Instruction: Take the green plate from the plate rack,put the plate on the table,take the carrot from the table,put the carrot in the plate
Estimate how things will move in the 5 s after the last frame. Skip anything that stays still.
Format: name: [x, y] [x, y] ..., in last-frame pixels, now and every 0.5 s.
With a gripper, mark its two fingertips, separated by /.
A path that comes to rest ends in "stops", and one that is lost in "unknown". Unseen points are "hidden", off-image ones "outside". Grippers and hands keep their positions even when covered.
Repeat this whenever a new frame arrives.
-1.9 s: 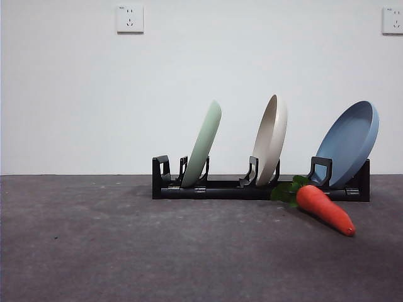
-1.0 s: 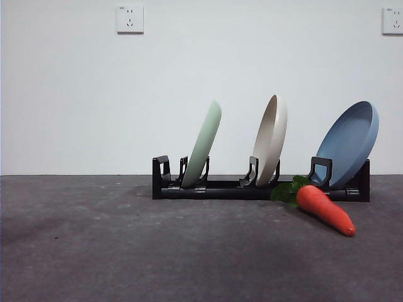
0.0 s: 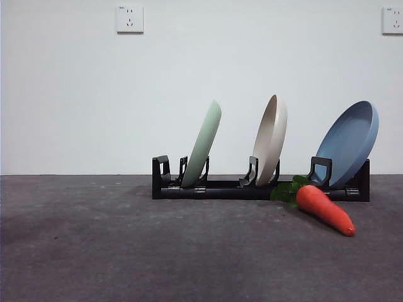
green plate: [201, 144] [201, 144] [201, 144] [201, 144] [201, 142] [195, 112] [180, 66] [180, 135] [202, 205] [203, 215] [203, 215]
left gripper: outside outside [178, 72]/[213, 57] [197, 110]/[226, 105] [209, 124]/[222, 125] [206, 88]/[212, 90] [192, 39]/[197, 42] [197, 131]/[201, 136] [203, 211]/[208, 221] [200, 216]/[213, 243] outside

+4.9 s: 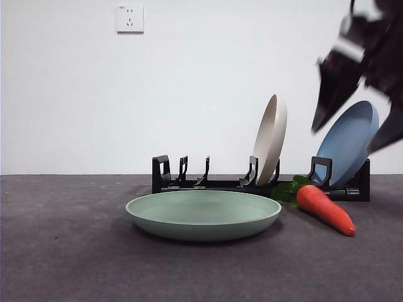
orange carrot with green leaves: [315, 204] [315, 204] [267, 168] [223, 153] [195, 200] [193, 204] stops
right gripper: [314, 131]/[368, 152] [286, 200]/[334, 202] [244, 164]/[281, 165] [205, 150]/[233, 149] [178, 195]/[211, 196] [191, 125]/[244, 143] outside outside outside outside outside

